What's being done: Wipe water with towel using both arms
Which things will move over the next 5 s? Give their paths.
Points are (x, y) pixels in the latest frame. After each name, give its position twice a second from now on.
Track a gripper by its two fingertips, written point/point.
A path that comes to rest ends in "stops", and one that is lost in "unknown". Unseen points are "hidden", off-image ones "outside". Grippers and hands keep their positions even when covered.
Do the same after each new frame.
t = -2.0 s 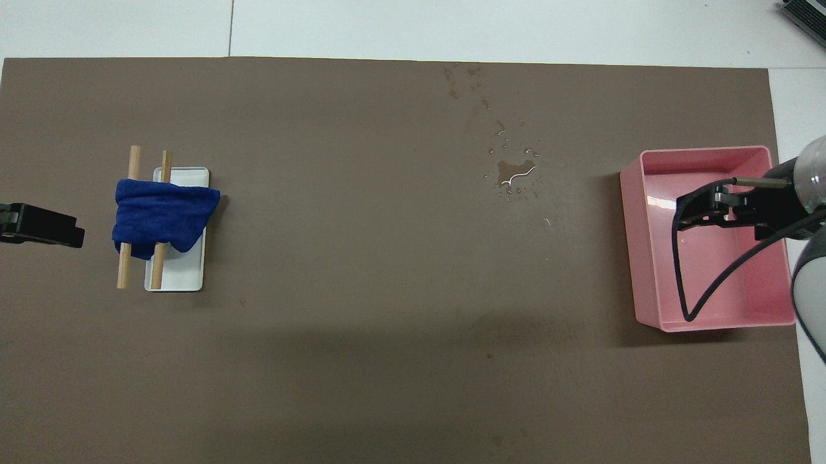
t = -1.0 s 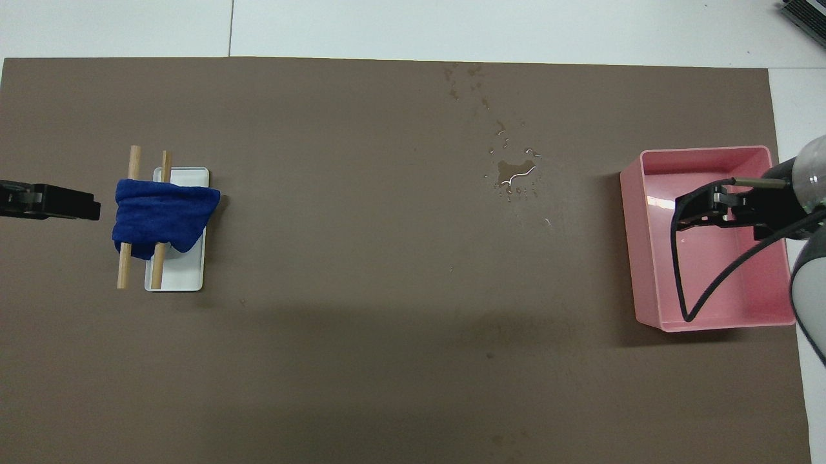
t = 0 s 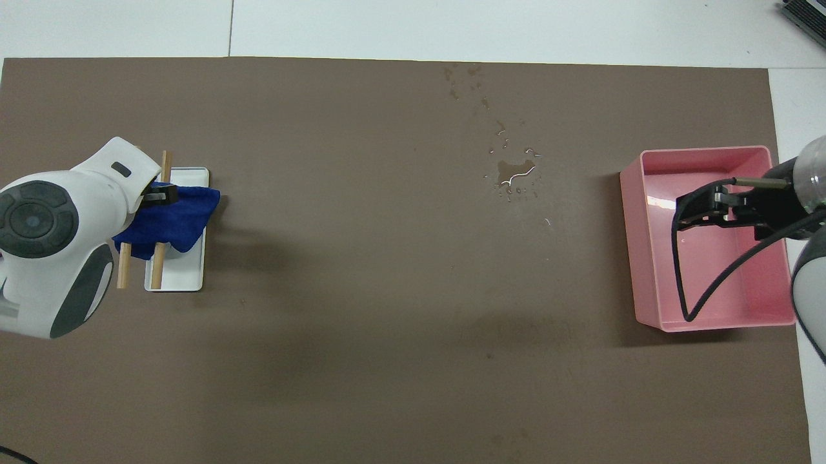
blue towel: (163, 215) (163, 215) (163, 215) (163, 213) (168, 207) (224, 194) (350, 175) (403, 174) (447, 201) (460, 207) (461, 208)
robot's left gripper: (158, 191)/(101, 196) (156, 197)/(115, 200) (141, 197)/(119, 198) (129, 194)/(124, 195) (137, 187)/(132, 189) (185, 164)/(182, 169) (315, 152)/(316, 159) (376, 151)/(379, 157) (434, 186)/(437, 192) (442, 191)/(445, 197) (428, 178)/(440, 200)
robot's right gripper: (755, 232)/(681, 223) (755, 232)/(681, 223) (755, 232)/(681, 223) (758, 232)/(685, 223) (760, 232)/(687, 222) (733, 230)/(663, 214) (601, 241)/(553, 190) (498, 232)/(476, 165) (456, 233)/(442, 165) (443, 218)/(438, 192) (445, 211)/(441, 195)

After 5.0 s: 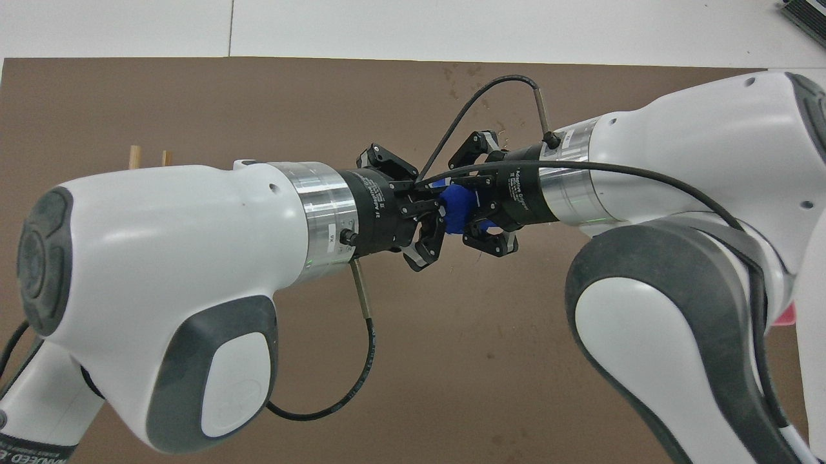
blue towel: (461, 208) (479, 160) (493, 137) (506, 124) (511, 137) (515, 154) (514, 187) (517, 208) (532, 219) (590, 217) (685, 219)
robot's left gripper: (423, 174)/(437, 201) (348, 143)/(348, 218) (253, 164)/(206, 213) (155, 192)/(85, 200) (107, 228)/(27, 224) (91, 225)/(11, 219) stops
robot's right gripper: (445, 210)/(442, 194) (473, 171)/(467, 157) (495, 137)/(488, 128) (508, 128)/(501, 121) (506, 154)/(499, 147) (513, 180)/(507, 172) (511, 210)/(505, 203) (518, 235)/(511, 228) (529, 239)/(522, 231) (593, 227)/(584, 217) (715, 252)/(706, 244)

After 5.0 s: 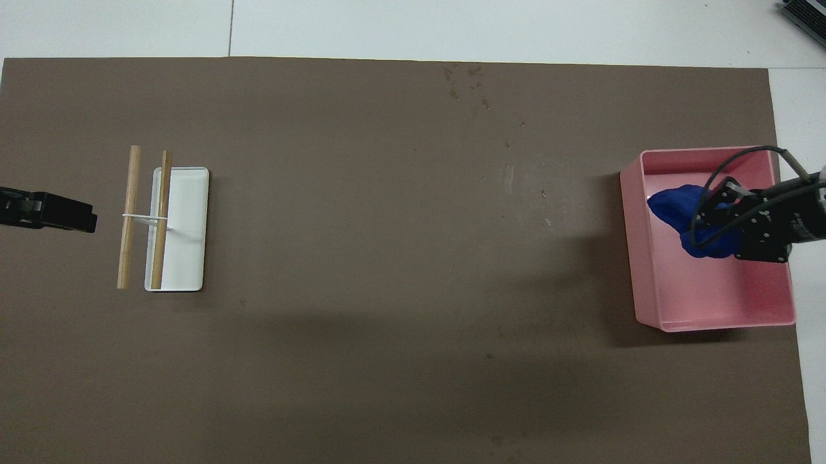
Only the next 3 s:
blue towel: (694, 219) (703, 263) (698, 269) (696, 277) stops
robot's right gripper: (719, 256)/(710, 248) (707, 281)/(699, 275) (719, 289)/(693, 275) (766, 281)/(714, 264) (777, 246)/(708, 237) (770, 210)/(695, 205) (783, 238)/(707, 231)

